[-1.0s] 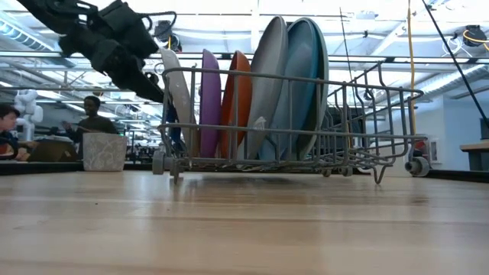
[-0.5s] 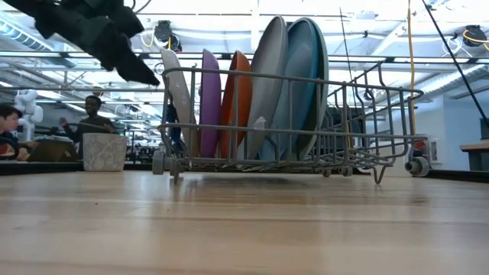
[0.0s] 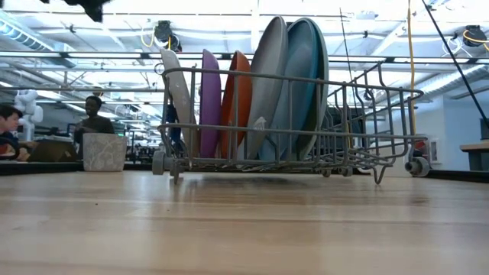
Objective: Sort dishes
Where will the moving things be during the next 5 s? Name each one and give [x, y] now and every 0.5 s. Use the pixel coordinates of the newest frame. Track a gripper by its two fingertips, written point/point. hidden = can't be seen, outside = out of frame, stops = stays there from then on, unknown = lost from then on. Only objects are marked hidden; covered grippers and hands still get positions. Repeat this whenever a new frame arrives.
robot's left gripper: outside outside [116, 17]/[116, 17] [125, 54]/[125, 54] [132, 69]/[132, 69] stops
robot's right gripper: outside outside [386, 22]/[386, 22] [397, 55]/[397, 55] [397, 60]/[397, 60] stops

